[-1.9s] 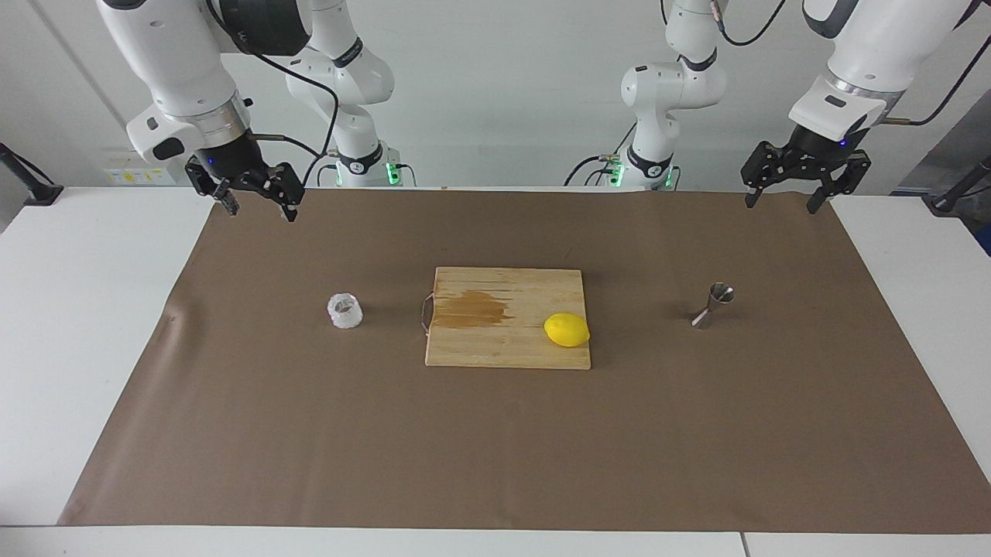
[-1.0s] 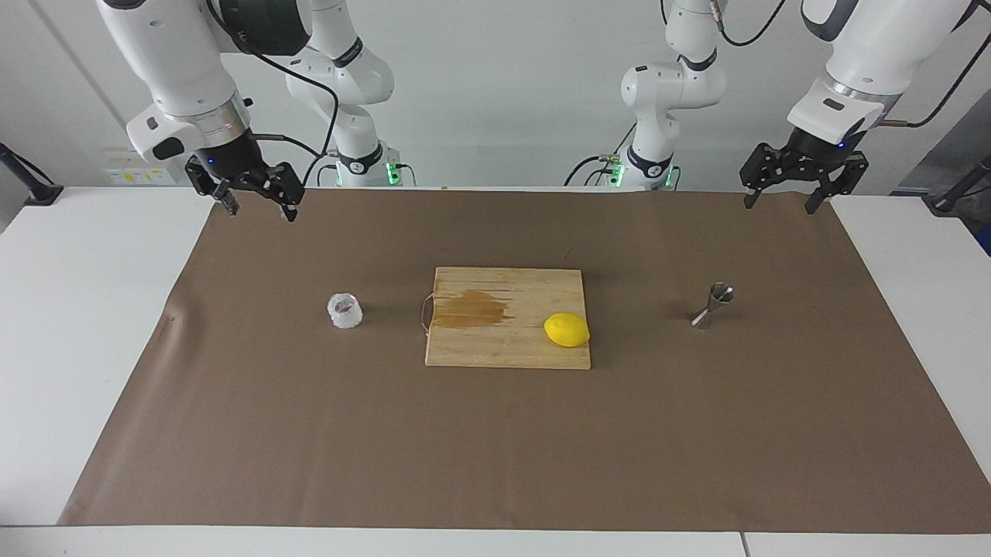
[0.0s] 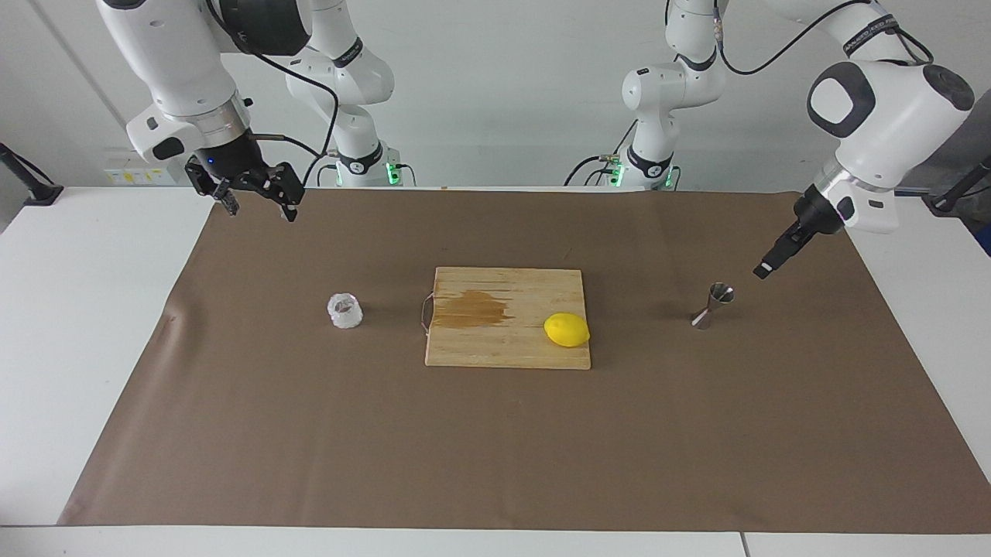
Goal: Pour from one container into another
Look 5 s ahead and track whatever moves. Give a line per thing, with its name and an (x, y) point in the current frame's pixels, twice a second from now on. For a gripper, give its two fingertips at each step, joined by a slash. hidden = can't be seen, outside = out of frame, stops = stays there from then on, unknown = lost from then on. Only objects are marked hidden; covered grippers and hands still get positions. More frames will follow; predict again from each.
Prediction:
robot's left gripper: (763, 274)/(783, 253) (752, 310)/(750, 279) (741, 314)/(735, 281) (730, 320)/(724, 286) (728, 322)/(721, 289) (726, 324)/(719, 290) (723, 323)/(717, 294) (718, 322)/(713, 295) (720, 322)/(715, 296) stops

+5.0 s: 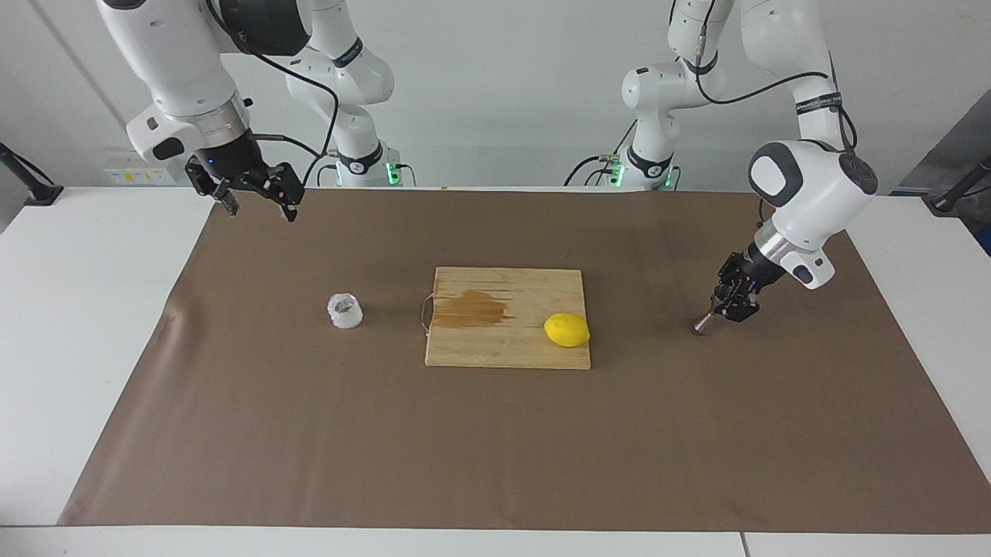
metal jigger: (714, 311) (718, 302) (679, 294) (615, 279) (568, 270) (545, 269) (504, 276) (485, 282) (482, 291) (482, 299) (482, 302)
robot's left gripper: (720, 316)/(717, 304) (724, 307)/(722, 294) (678, 299)/(676, 284) (618, 285)/(617, 270) (568, 272)/(567, 256) (528, 280)/(528, 265) (497, 287)/(497, 272) (481, 291)/(482, 277) (477, 304)/(478, 290) stops

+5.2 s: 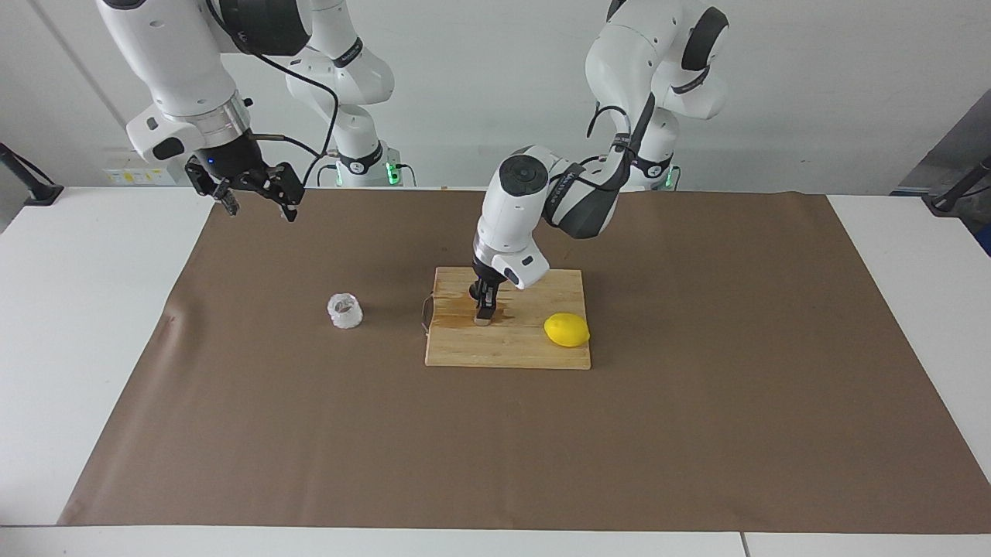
robot's left gripper: (479, 312)/(480, 297) (480, 320)/(481, 284) (488, 313)/(491, 277) (514, 287)/(523, 250) (549, 288)/(567, 254) (598, 285)/(624, 255) (659, 268)/(694, 247) (694, 259)/(739, 249) (725, 249)/(779, 250) (743, 236)/(800, 242) (745, 234)/(802, 241)
robot's right gripper: (237, 211)/(291, 217) (237, 211)/(291, 217) (237, 211)/(291, 216) (235, 219)/(292, 214) (246, 248)/(293, 224) (260, 271)/(295, 239) (286, 298)/(308, 262) (305, 316)/(321, 281) (316, 324)/(331, 290) (330, 331)/(343, 297) (336, 333)/(349, 299)

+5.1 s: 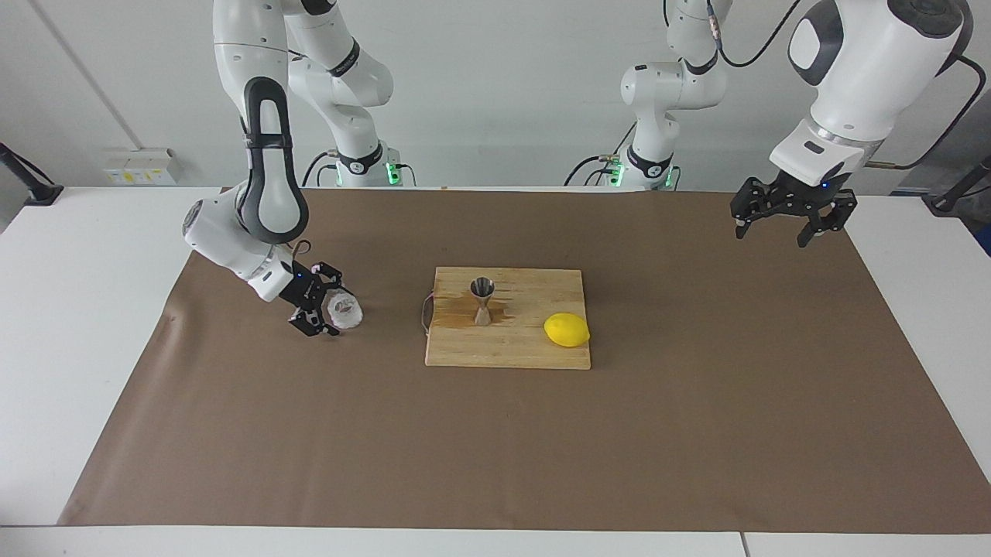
robot's right gripper: (339, 333)/(351, 299) (341, 333)/(353, 299) (342, 332)/(353, 298) (349, 331)/(358, 298) (349, 330)/(358, 299) (347, 330)/(354, 299) (340, 329)/(347, 297) (344, 327)/(350, 295) (350, 320)/(353, 303) (352, 320)/(356, 304) (362, 320)/(365, 302)

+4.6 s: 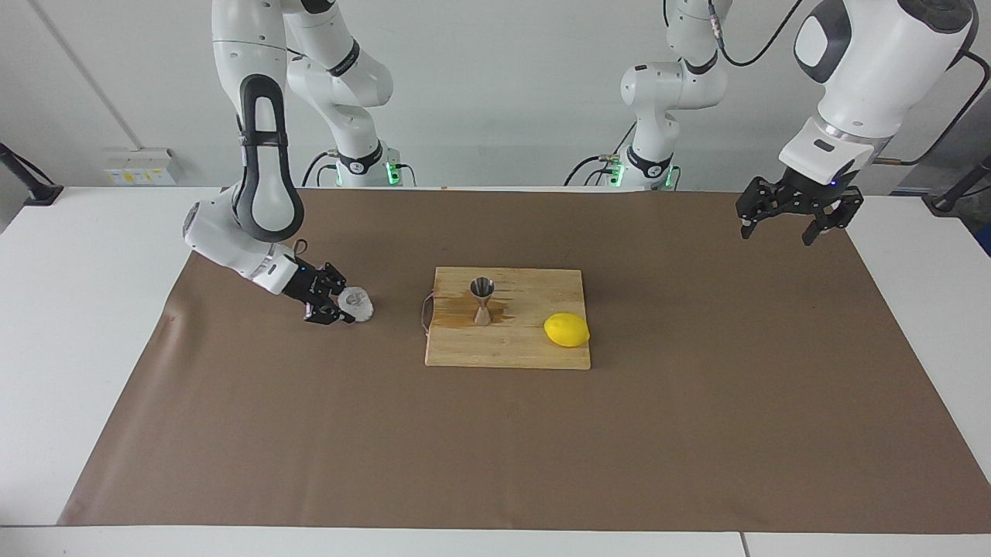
small clear cup: (356, 305) (361, 305) (364, 305) (364, 305) (370, 303) (398, 297) (422, 291) (439, 287) (453, 283) stops
robot's right gripper: (354, 320)/(357, 304) (363, 320)/(366, 301) (363, 322)/(367, 299) (367, 321)/(370, 299) (368, 321)/(371, 303) (397, 315)/(402, 296) (424, 308)/(428, 288) (434, 305)/(437, 286) (449, 299)/(450, 280) stops

